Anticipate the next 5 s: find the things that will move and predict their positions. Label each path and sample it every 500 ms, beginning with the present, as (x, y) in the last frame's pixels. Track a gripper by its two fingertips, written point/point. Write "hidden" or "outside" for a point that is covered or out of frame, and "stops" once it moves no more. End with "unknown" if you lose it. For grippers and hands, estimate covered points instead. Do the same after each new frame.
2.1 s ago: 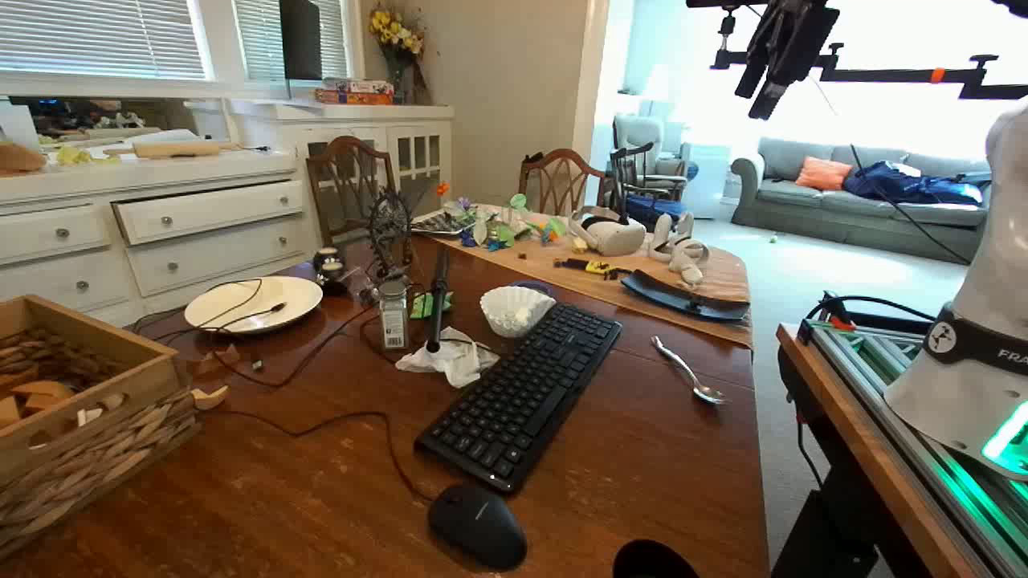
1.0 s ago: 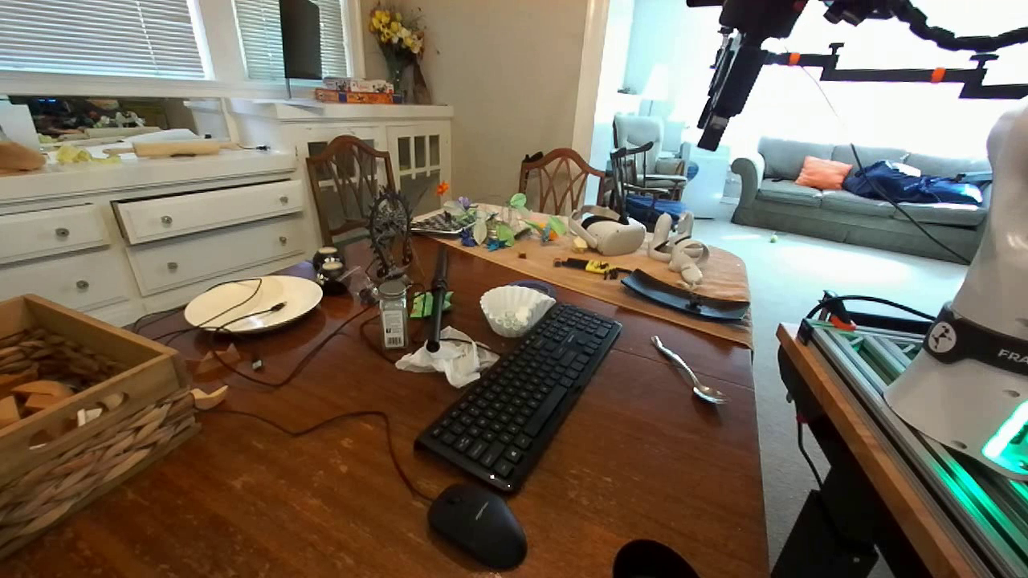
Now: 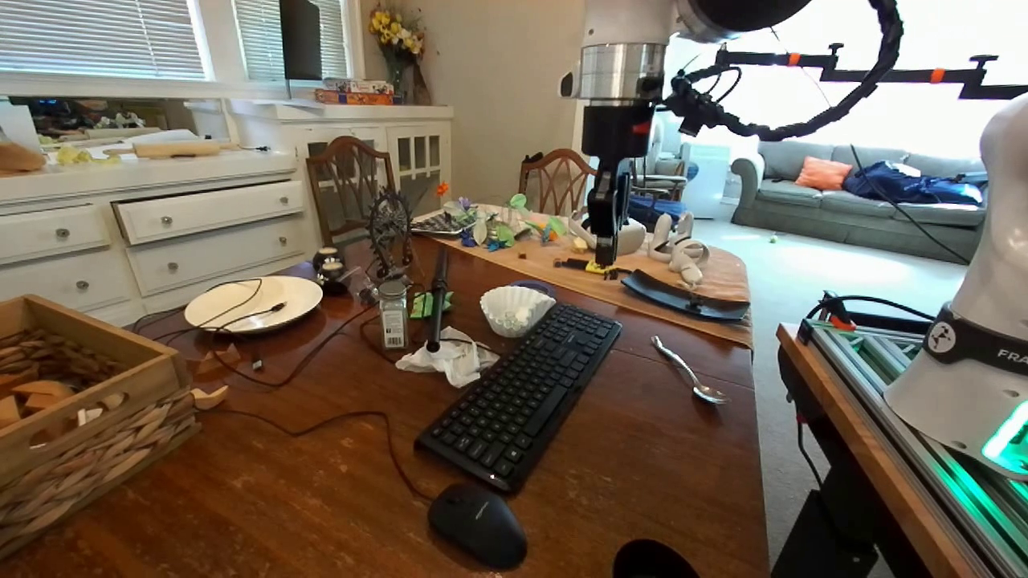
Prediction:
gripper: (606, 261)/(604, 265) (566, 321)/(566, 321) (548, 353)/(548, 353) (545, 350)/(545, 351) (540, 364)/(540, 364) (524, 387)/(524, 387) (503, 409)/(503, 409) (503, 406)/(502, 406) (504, 407)/(504, 407) (507, 414)/(507, 414) (506, 417)/(505, 417)

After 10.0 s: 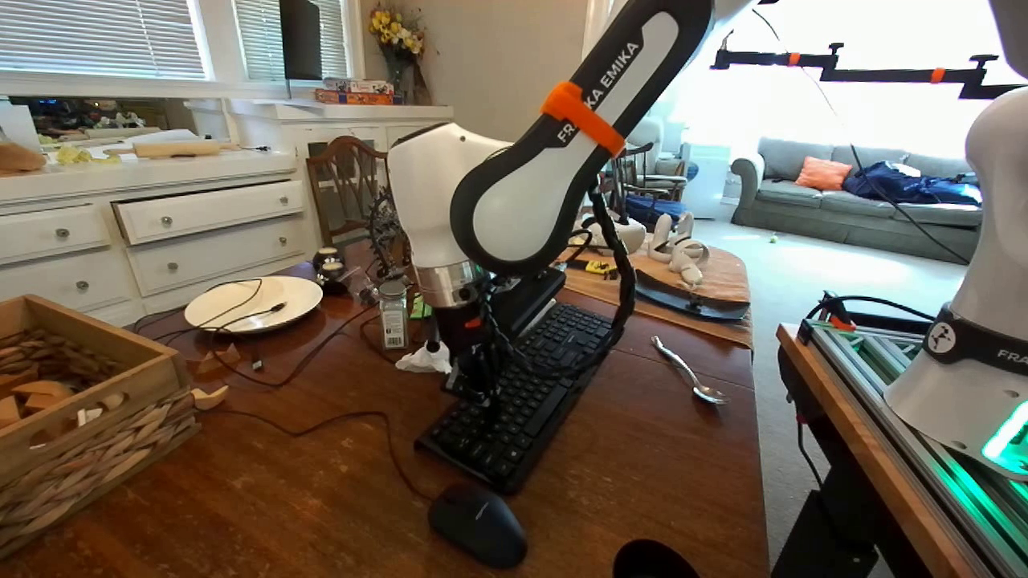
gripper: (494, 413)/(493, 413) (493, 413)/(492, 413) (492, 412)/(491, 412) (498, 405)/(498, 406) (506, 402)/(505, 402) (507, 401)/(506, 402) (506, 404)/(505, 404) (504, 404)/(504, 405) (502, 403)/(502, 403) (525, 381)/(524, 381) (539, 366)/(539, 367)

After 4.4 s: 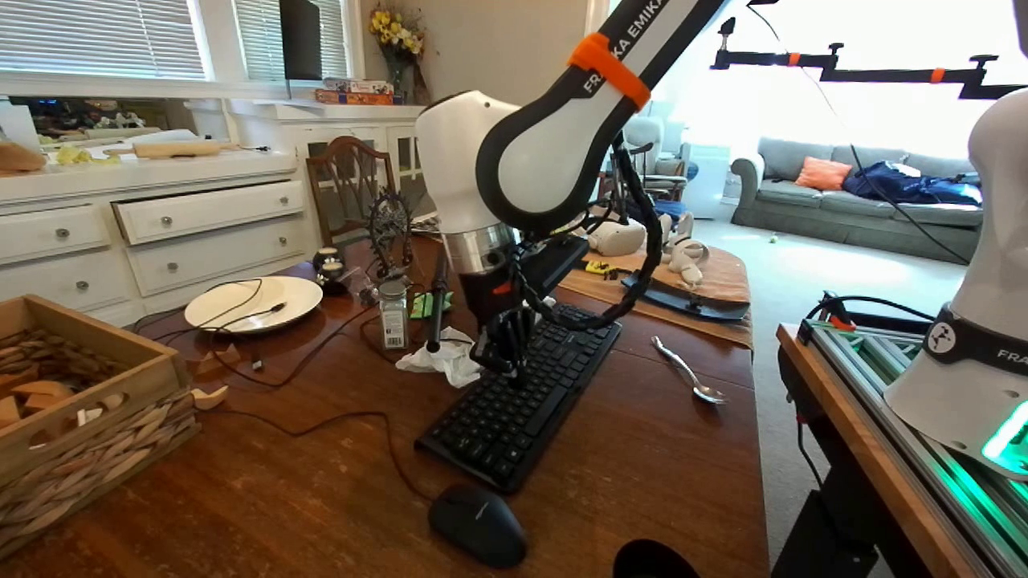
gripper: (520, 386)/(519, 387) (538, 368)/(538, 369) (539, 363)/(538, 364) (534, 365)/(534, 365) (529, 370)/(529, 370) stops

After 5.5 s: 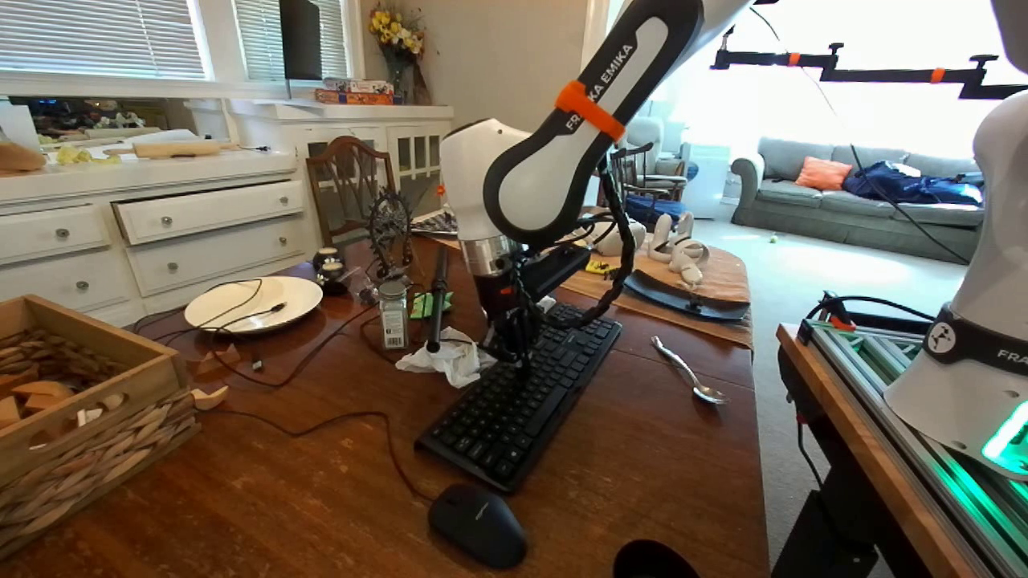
gripper: (526, 375)/(525, 376) (530, 377)/(529, 377) (530, 378)/(530, 378) (530, 382)/(530, 382) (533, 389)/(532, 389) (527, 398)/(527, 398) (531, 405)/(531, 405) (526, 408)/(525, 409) (523, 415)/(522, 416) stops

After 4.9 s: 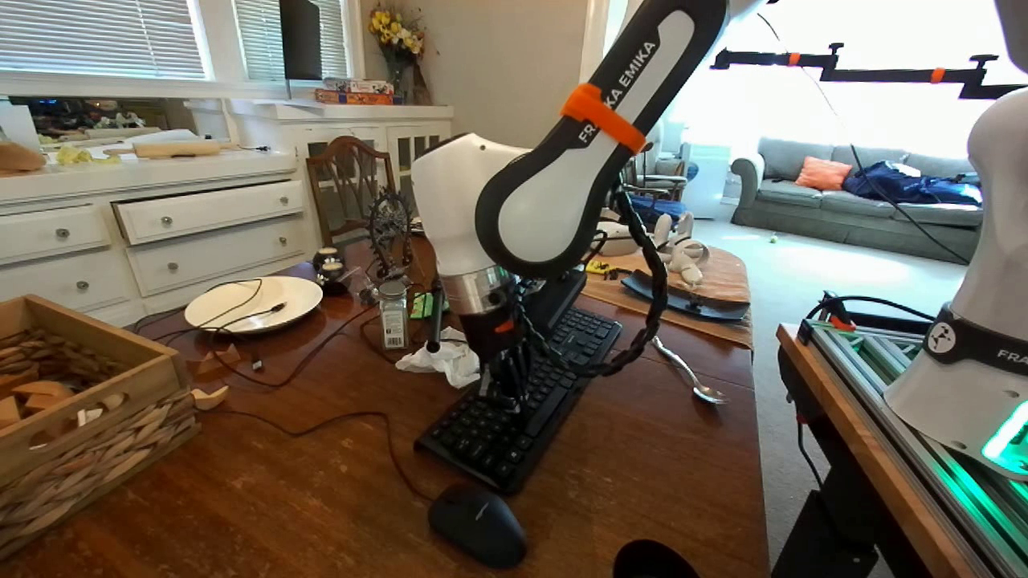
gripper: (523, 419)/(523, 420) (522, 419)/(522, 419) (521, 402)/(520, 402) (543, 384)/(542, 384) (547, 372)/(546, 372) (543, 373)/(543, 373) (541, 375)/(541, 375) stops

